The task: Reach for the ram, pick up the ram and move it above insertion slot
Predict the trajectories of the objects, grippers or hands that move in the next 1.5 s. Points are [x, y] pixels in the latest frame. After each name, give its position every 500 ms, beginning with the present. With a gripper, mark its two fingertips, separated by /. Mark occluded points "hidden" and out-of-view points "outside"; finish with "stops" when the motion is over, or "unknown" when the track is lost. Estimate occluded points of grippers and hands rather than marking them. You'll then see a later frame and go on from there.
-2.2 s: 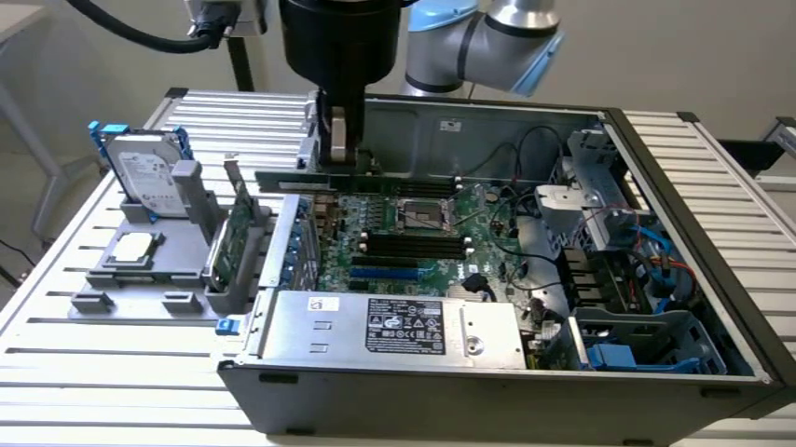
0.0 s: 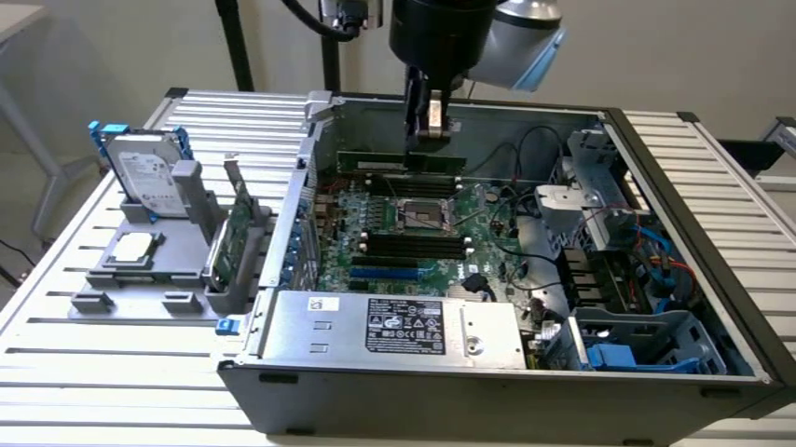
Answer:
green RAM module: [402, 164] [407, 156] [412, 149] [419, 144]
gripper: [422, 163]/[423, 165] [427, 153]/[427, 155] [431, 145]/[431, 147] [437, 141]/[437, 143]

